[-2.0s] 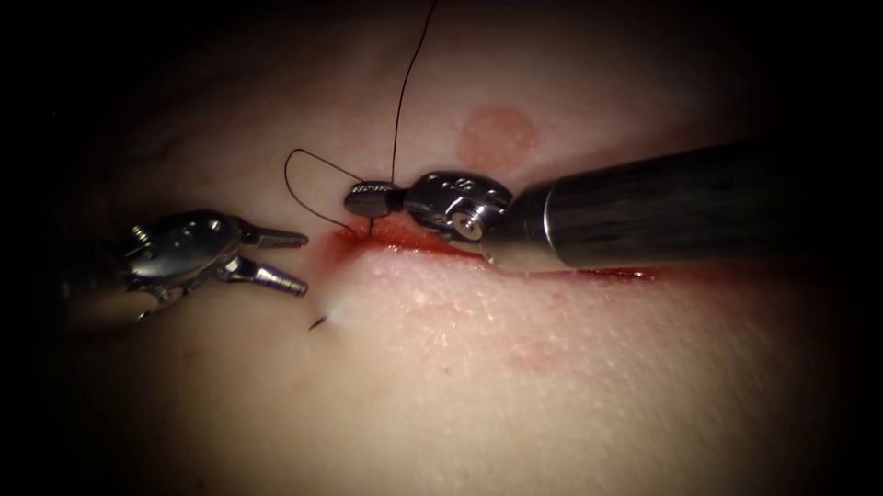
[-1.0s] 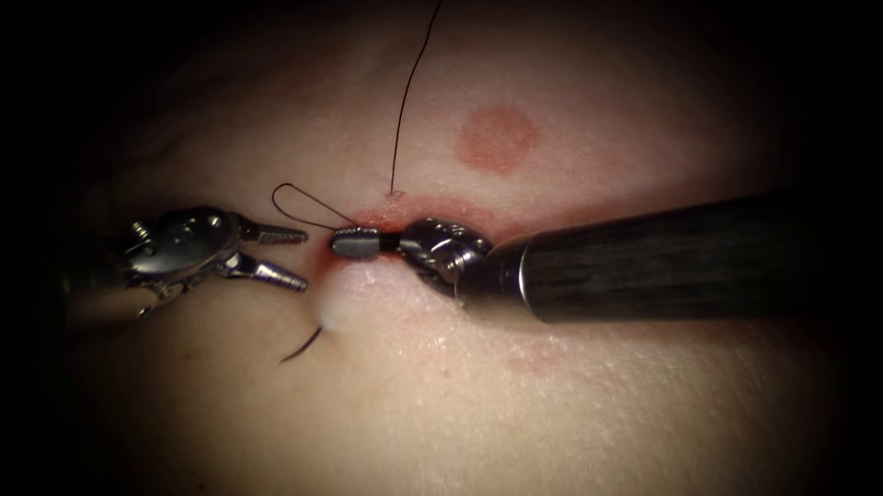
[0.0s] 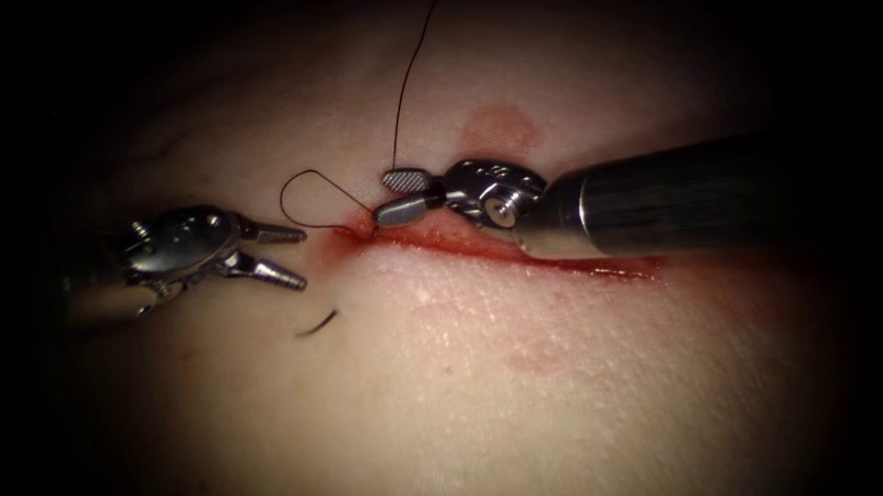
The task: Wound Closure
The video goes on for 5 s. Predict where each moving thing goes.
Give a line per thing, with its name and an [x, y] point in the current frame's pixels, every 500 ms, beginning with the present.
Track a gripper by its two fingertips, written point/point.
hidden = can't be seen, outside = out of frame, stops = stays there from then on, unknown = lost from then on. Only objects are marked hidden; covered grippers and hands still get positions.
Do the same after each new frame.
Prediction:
curved suture needle: [344, 280] [344, 279] [344, 277] [344, 277] [345, 277] [345, 277] [345, 276] [346, 280] [317, 296] [308, 302] [299, 307]
black suture thread: [359, 164] [359, 165] [360, 165] [360, 165] [360, 166] [360, 167] [360, 167] [366, 169] [364, 179] [372, 178] [379, 176]
left gripper: [305, 236]/[305, 285] [304, 259]/[300, 306] [304, 282]/[296, 328] [313, 288]/[301, 339] [326, 287]/[315, 338] [335, 295]/[325, 344] [345, 296]/[335, 336] [345, 307]/[341, 328] [327, 311]/[322, 329] [312, 316]/[308, 331] [298, 321]/[294, 333]
right gripper: [384, 179]/[375, 218] [389, 212]/[382, 259] [395, 245]/[389, 300] [400, 256]/[394, 315] [405, 255]/[398, 313] [403, 256]/[397, 315] [399, 258]/[392, 317] [400, 259]/[393, 318] [402, 258]/[395, 318] [382, 278]/[377, 316] [362, 298]/[360, 313]

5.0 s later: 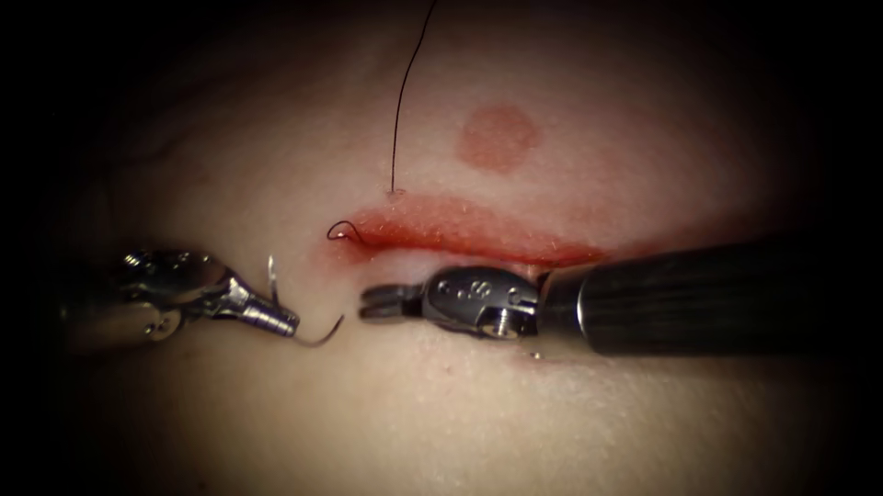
curved suture needle: [299, 307] [304, 299] [308, 291] [306, 289] [306, 286] [300, 290] [273, 289] [256, 215] [272, 129] [265, 69] [252, 16]
black suture thread: [379, 176] [379, 176] [379, 176] [379, 176] [379, 176] [376, 181] [370, 186] [372, 177] [374, 176] [370, 163] [367, 156]
left gripper: [298, 321]/[294, 333] [290, 307]/[281, 333] [282, 292]/[268, 333] [301, 281]/[285, 327] [316, 295]/[307, 317] [312, 313]/[304, 328] [288, 312]/[279, 327] [268, 237]/[260, 257] [294, 137]/[295, 159] [298, 73]/[304, 94] [279, 12]/[286, 29]

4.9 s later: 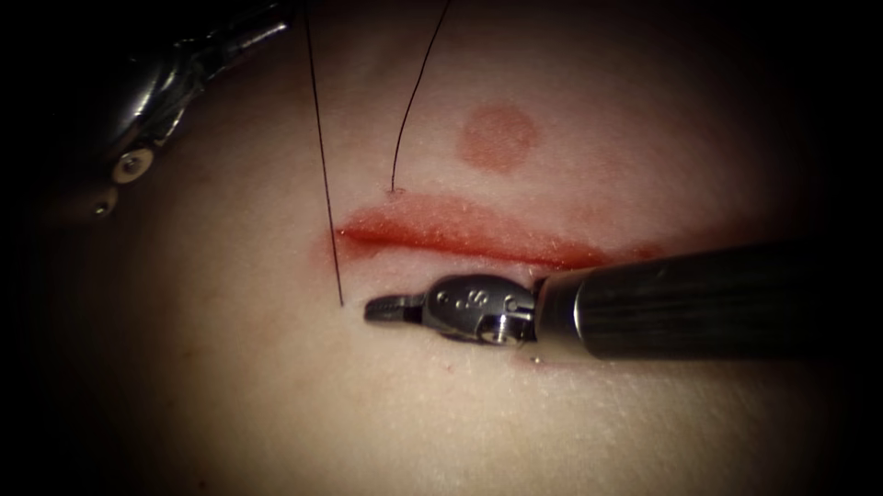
curved suture needle: [254, 11] [244, 36] [235, 61] [225, 85] [226, 84] [221, 87] [222, 87] [225, 86] [227, 88] [217, 106] [197, 130]
black suture thread: [368, 154] [363, 165] [358, 175] [353, 186] [350, 204] [347, 211] [348, 211] [349, 211] [350, 211] [341, 229] [324, 252]
left gripper: [281, 7]/[288, 23] [272, 35]/[279, 53] [262, 63]/[269, 82] [252, 91]/[259, 112] [253, 89]/[260, 111] [249, 91]/[256, 113] [250, 91]/[257, 113] [252, 90]/[259, 112] [254, 94]/[261, 115] [259, 98]/[266, 118] [263, 98]/[270, 119]
right gripper: [367, 306]/[364, 316] [345, 318]/[343, 328] [324, 331]/[322, 340] [302, 343]/[301, 353] [294, 383]/[296, 393] [297, 399]/[300, 408] [302, 397]/[304, 407] [302, 397]/[305, 406] [301, 398]/[303, 408] [307, 427]/[310, 437] [325, 443]/[330, 476]

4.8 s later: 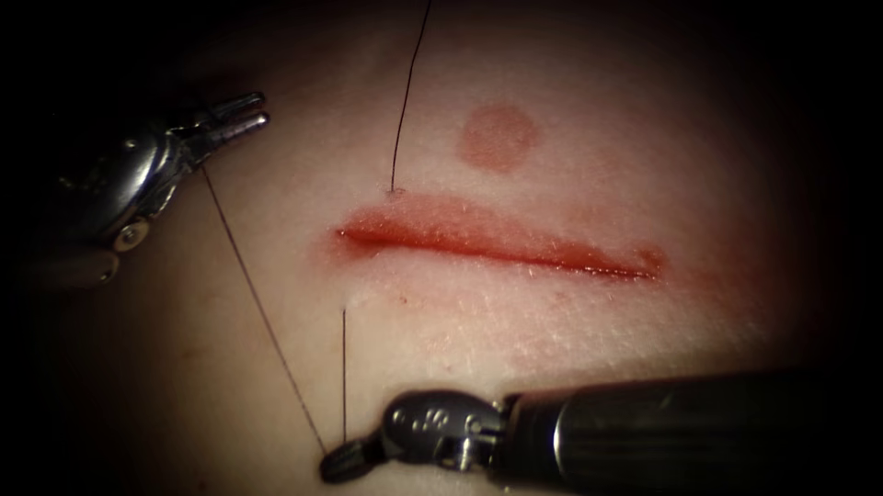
curved suture needle: [199, 130] [195, 131] [183, 130] [146, 121] [153, 127] [164, 127] [175, 127] [182, 129] [184, 131] [179, 133] [173, 135]
black suture thread: [327, 255] [319, 248] [310, 259] [290, 255] [291, 255] [311, 276] [330, 297] [324, 308] [309, 310] [304, 310] [299, 310]
left gripper: [262, 98]/[269, 118] [265, 98]/[270, 120] [252, 95]/[258, 116] [217, 87]/[221, 107] [222, 95]/[228, 117] [234, 95]/[239, 115] [245, 94]/[251, 114] [254, 96]/[259, 116] [257, 98]/[261, 119] [252, 99]/[257, 121] [245, 102]/[250, 124]
right gripper: [322, 467]/[324, 478] [330, 408]/[338, 473] [375, 350]/[389, 416] [308, 303]/[320, 368] [277, 322]/[277, 332] [363, 395]/[364, 400] [449, 467]/[451, 469] [473, 494]/[479, 494] [447, 434]/[458, 461] [394, 321]/[409, 391] [293, 330]/[321, 392]

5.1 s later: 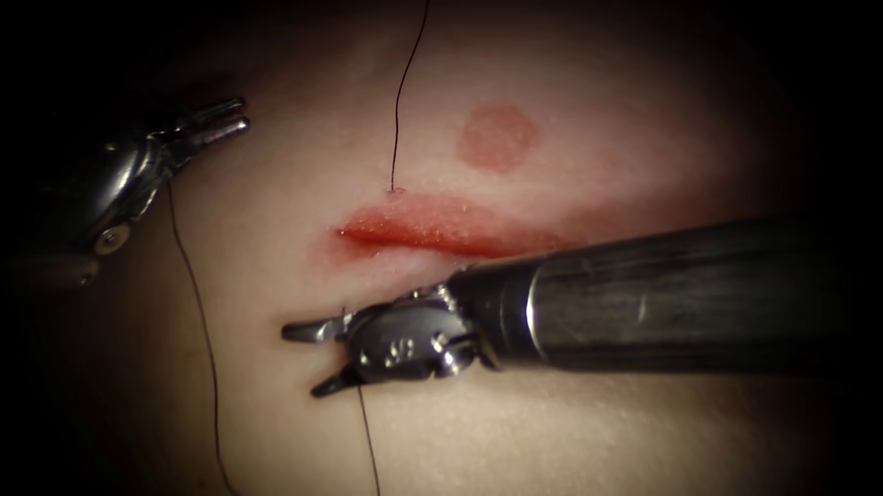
black suture thread: [298, 310] [297, 310] [297, 310] [295, 310] [293, 311] [291, 311] [277, 311] [286, 314] [304, 326] [304, 331] [291, 331]
right gripper: [283, 332]/[312, 393] [287, 329]/[322, 387] [310, 302]/[348, 362] [310, 316]/[349, 372] [310, 331]/[350, 382] [310, 346]/[350, 391] [328, 357]/[334, 365] [381, 405]/[386, 413] outside outside [443, 390]/[476, 449]

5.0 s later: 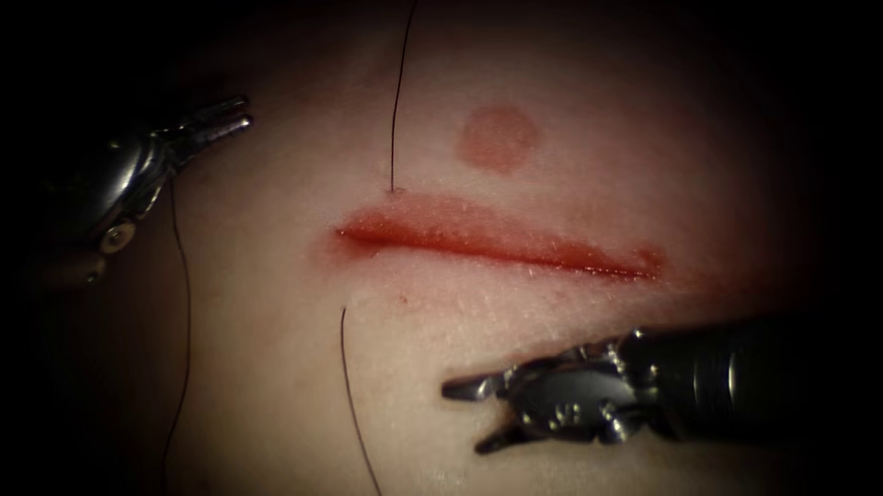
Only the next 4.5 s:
curved suture needle: [175, 134] [170, 136] [164, 138] [156, 140] [159, 139] [162, 138] [159, 140] [158, 140] [166, 138] [169, 136]
black suture thread: [291, 331] [290, 331] [288, 331] [286, 331] [287, 331] [288, 331] [286, 331] [284, 333] [299, 340] [309, 344]
left gripper: [247, 101]/[251, 121] [242, 103]/[246, 124] [235, 105]/[239, 127] [227, 106]/[232, 129] [230, 105]/[236, 128] [233, 104]/[239, 126] [230, 105]/[236, 127] [230, 105]/[235, 127] [238, 104]/[243, 125] [242, 103]/[247, 124]
right gripper: [443, 390]/[476, 449] [369, 353]/[405, 408] [307, 326]/[344, 376] [294, 333]/[331, 380] [301, 333]/[340, 380] [309, 333]/[348, 379] [305, 348]/[343, 384] [359, 401]/[376, 418] outside [450, 430]/[486, 488]

